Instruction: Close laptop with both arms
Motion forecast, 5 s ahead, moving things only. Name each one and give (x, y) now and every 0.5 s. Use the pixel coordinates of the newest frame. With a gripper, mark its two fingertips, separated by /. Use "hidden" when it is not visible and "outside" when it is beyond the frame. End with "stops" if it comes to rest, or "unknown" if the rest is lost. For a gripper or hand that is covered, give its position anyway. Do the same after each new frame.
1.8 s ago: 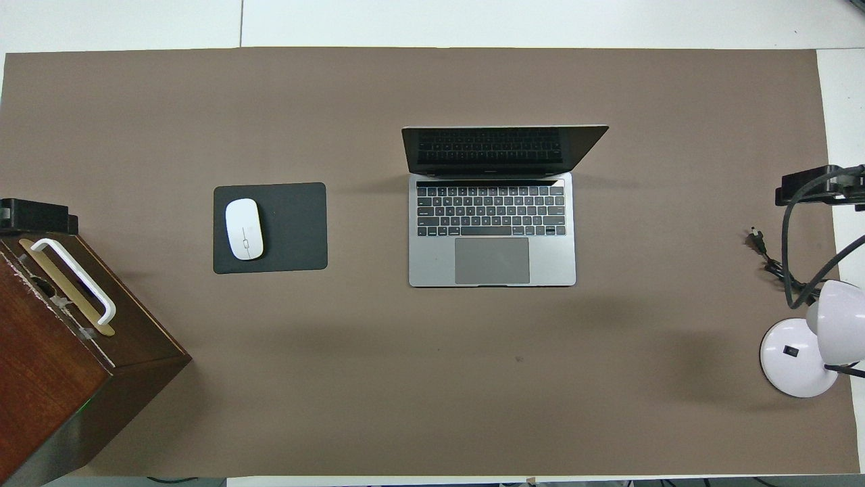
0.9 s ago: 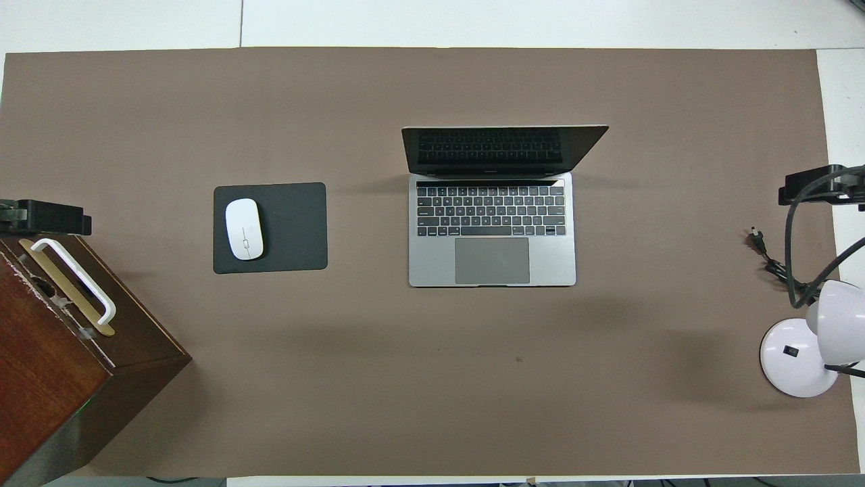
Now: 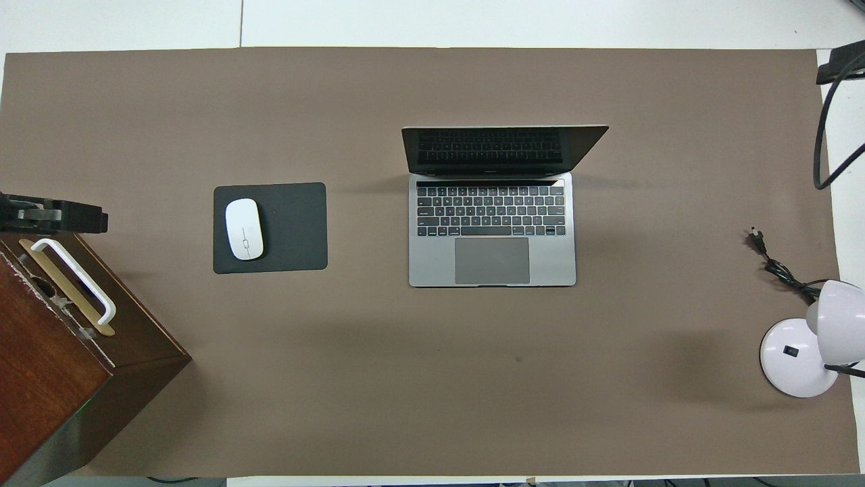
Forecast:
robot's left gripper: (98, 221)/(36, 219) (67, 203)/(66, 203) (118, 178)/(117, 178) (236, 169)/(235, 169) (318, 179)/(318, 178) (382, 195)/(382, 195) (395, 199)/(395, 198) (416, 210)/(415, 210) (423, 240)/(422, 240) (423, 253)/(423, 252) (421, 258)/(420, 258)
robot's right gripper: outside/(825, 71) (815, 11)/(761, 12) (677, 11)/(675, 11) (610, 38)/(609, 38) (566, 64)/(565, 64) (568, 67)/(568, 67) (565, 78)/(564, 78) (564, 83)/(564, 83) (562, 93)/(561, 93) (553, 103)/(553, 103) (549, 124)/(548, 124)

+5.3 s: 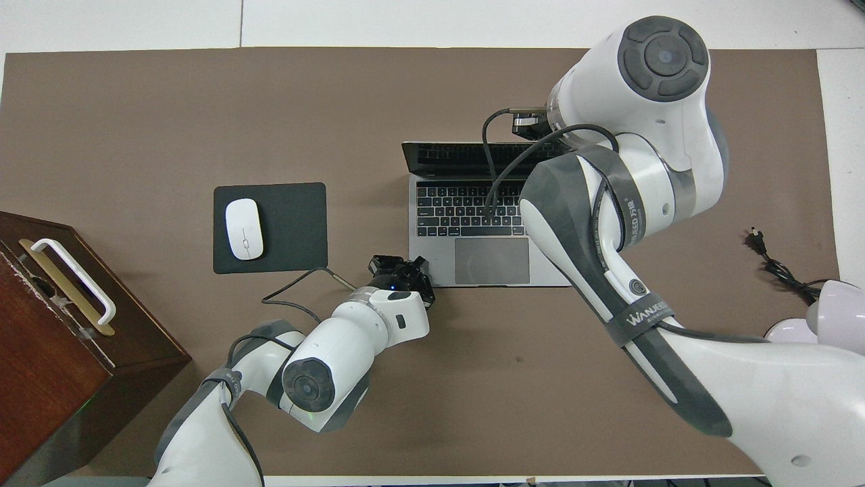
robot's right gripper: (543, 137)/(543, 137) (529, 179)/(528, 179) (526, 205)/(525, 204) (524, 213)/(523, 213) (521, 224)/(520, 224) (519, 234)/(518, 234) (516, 243)/(516, 243) (515, 253)/(514, 253) (517, 259)/(517, 259) (521, 255)/(520, 254) (532, 207)/(531, 207)

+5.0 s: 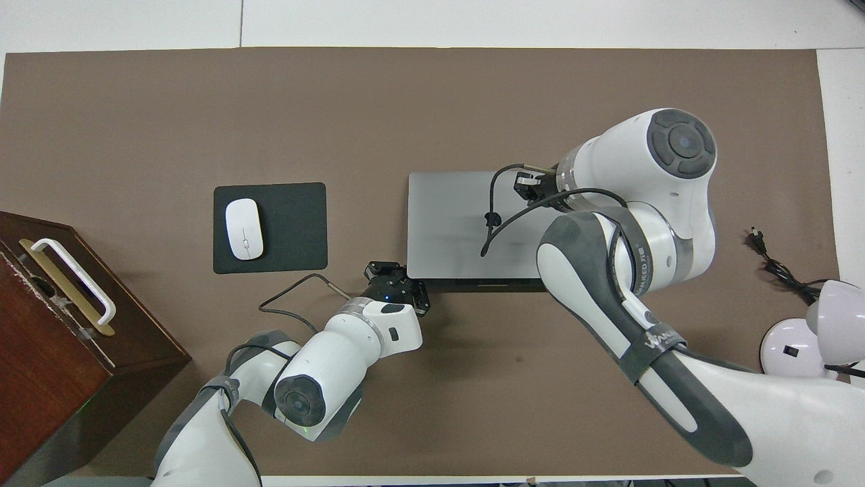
robot's left gripper: (417, 263)/(417, 263) (417, 263)/(417, 263) (409, 266)/(408, 265) (372, 276)/(372, 276) (336, 267)/(332, 264) (270, 236)/(219, 219) (156, 214)/(92, 207) (88, 209)/(14, 207) (77, 201)/(1, 204) (86, 194)/(11, 198) (83, 188)/(8, 192)
robot's right gripper: (533, 200)/(533, 199) (602, 139)/(600, 139) (673, 119)/(640, 121) (767, 114)/(705, 119) (825, 133)/(755, 137) (832, 183)/(757, 180) (848, 195)/(770, 192) (846, 198)/(768, 195) (846, 198)/(768, 195) (846, 198)/(769, 195) (853, 199)/(774, 196)

